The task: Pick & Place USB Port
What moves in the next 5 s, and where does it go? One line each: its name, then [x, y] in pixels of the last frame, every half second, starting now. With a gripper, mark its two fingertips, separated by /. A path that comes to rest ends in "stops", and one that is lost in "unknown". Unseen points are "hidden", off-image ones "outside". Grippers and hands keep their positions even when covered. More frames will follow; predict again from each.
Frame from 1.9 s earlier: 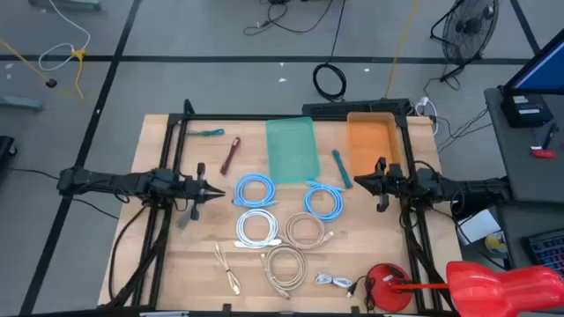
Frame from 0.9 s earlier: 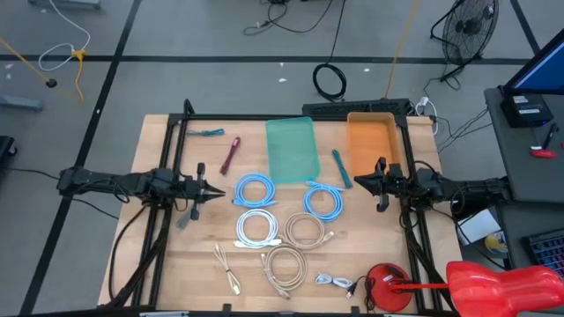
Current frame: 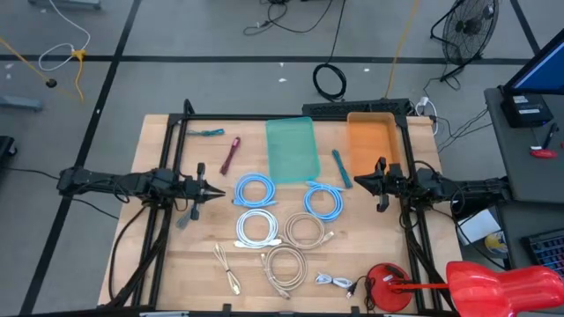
robot's left gripper: [226, 194]/[226, 196] [226, 194]/[226, 196] [226, 191]/[226, 193] [215, 159]/[216, 161] [190, 133]/[189, 133] [223, 151]/[223, 152] [212, 147]/[213, 148] [206, 145]/[208, 145] [204, 130]/[212, 134] [190, 130]/[201, 132] [197, 121]/[206, 126]
robot's right gripper: [354, 180]/[354, 180] [364, 171]/[364, 171] [367, 159]/[367, 159] [371, 148]/[371, 148] [373, 147]/[373, 147] [372, 146]/[372, 146] [372, 147]/[372, 147] [372, 147]/[372, 147] [372, 147]/[372, 147] [371, 148]/[371, 148] [367, 156]/[367, 156]

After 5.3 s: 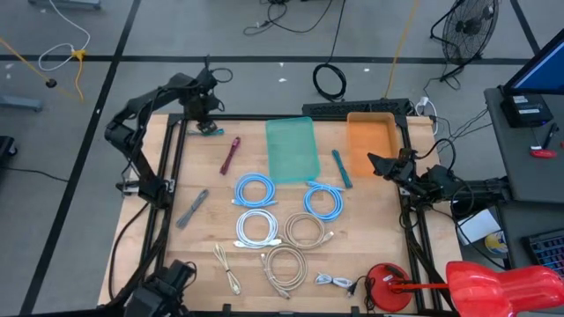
thin teal USB cable bundle: [205, 133] [205, 133] [205, 132] [206, 133] [216, 125] [249, 116] [292, 134] [313, 155] [314, 164] [313, 172] [313, 174]
robot's left gripper: [197, 123]/[203, 131] [199, 129]/[204, 138] [198, 127]/[203, 135] [198, 137]/[202, 144] [211, 132]/[211, 132] [246, 112]/[246, 112] [302, 140]/[302, 140] [314, 167]/[314, 167] [313, 171]/[313, 171] [312, 186]/[312, 187] [312, 179]/[312, 179]
robot's right gripper: [367, 156]/[367, 156] [367, 156]/[367, 156] [367, 155]/[367, 155] [367, 155]/[367, 155] [368, 154]/[368, 154] [370, 153]/[369, 153] [367, 148]/[363, 148] [337, 157]/[334, 154] [320, 171]/[317, 167] [312, 171]/[311, 168] [312, 171]/[312, 169]

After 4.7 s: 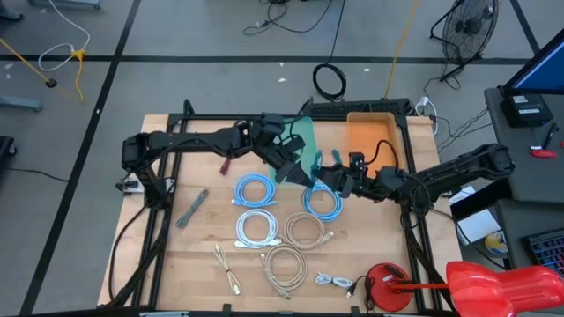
thin teal USB cable bundle: [313, 176] [313, 173] [313, 173] [321, 159] [354, 142] [358, 144] [362, 147] [362, 149] [361, 150] [360, 151] [356, 151]
robot's left gripper: [312, 184]/[312, 184] [312, 178]/[312, 179] [313, 178]/[313, 179] [296, 187]/[295, 188] [283, 187]/[282, 190] [282, 190]/[281, 192] [281, 194]/[280, 197] [277, 200]/[277, 204] stops
robot's right gripper: [312, 170]/[311, 167] [312, 170]/[312, 169] [312, 171]/[312, 170] [323, 156]/[323, 156] [355, 139]/[356, 139] [363, 139]/[363, 139] [363, 142]/[363, 142] [361, 142]/[361, 142] [359, 145]/[359, 145] [357, 148]/[359, 148] [352, 146]/[358, 146]

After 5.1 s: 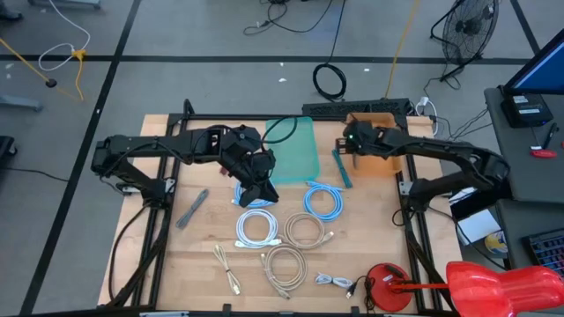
robot's right gripper: [348, 143]/[354, 143] [331, 154]/[336, 152] [336, 166]/[341, 162] [334, 164]/[338, 159] [337, 166]/[341, 161] [339, 169]/[343, 165] [342, 168]/[342, 168] [332, 152]/[332, 152] [336, 168]/[342, 162] [343, 177]/[349, 171] [354, 181]/[357, 178]

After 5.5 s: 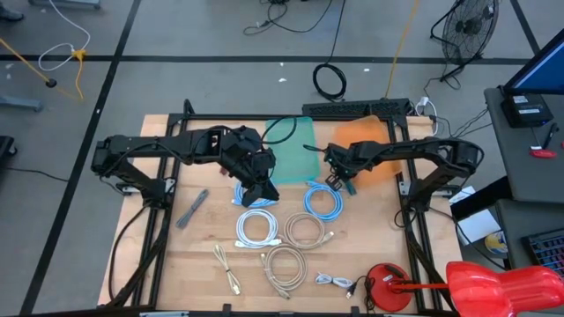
thick teal cable bundle: [345, 176] [346, 178] [346, 179] [346, 179] [346, 179] [346, 178] [346, 177] [345, 177] [345, 177] [346, 180] [330, 162]
robot's left gripper: [278, 196]/[278, 199] [279, 195]/[278, 198] [279, 194]/[278, 198] [279, 193]/[279, 196] [279, 195]/[278, 199] [278, 197]/[277, 201] [277, 198]/[277, 201] [277, 197]/[276, 201] [276, 198]/[275, 201] [277, 196]/[277, 200] [271, 180]/[271, 183]
robot's right gripper: [357, 179]/[357, 179] [346, 164]/[346, 164] [346, 181]/[346, 181] [351, 199]/[352, 198] [354, 198]/[362, 192] [353, 199]/[361, 194] [355, 195]/[363, 191] [351, 188]/[359, 183] [354, 192]/[361, 189] [359, 193]/[360, 192] [340, 179]/[341, 178]

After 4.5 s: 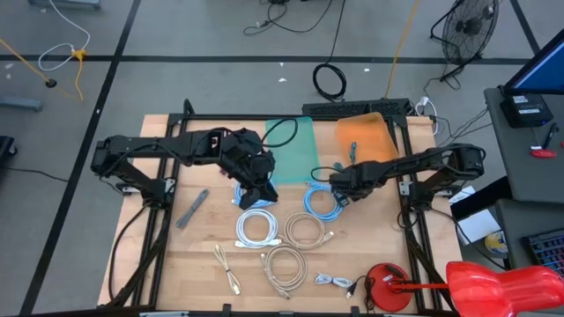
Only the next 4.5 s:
thick teal cable bundle: [346, 180] [330, 162] [315, 140] [311, 132] [313, 134] [313, 136] [307, 135] [303, 137] [303, 137] [302, 145]
robot's left gripper: [277, 196]/[277, 200] [271, 180]/[271, 183] [265, 124]/[266, 127] [285, 108]/[283, 110] [307, 120]/[297, 129] [311, 124]/[304, 133] [313, 125]/[306, 133] [312, 123]/[307, 130] [308, 124]/[306, 125] [305, 131]/[304, 132]
robot's right gripper: [359, 193]/[360, 192] [340, 179]/[341, 178] [310, 160]/[311, 159] [319, 151]/[319, 150] [320, 155]/[320, 154] [316, 158]/[316, 158] [308, 160]/[309, 160] [309, 159]/[309, 159] [309, 160]/[309, 159] [312, 160]/[314, 153]

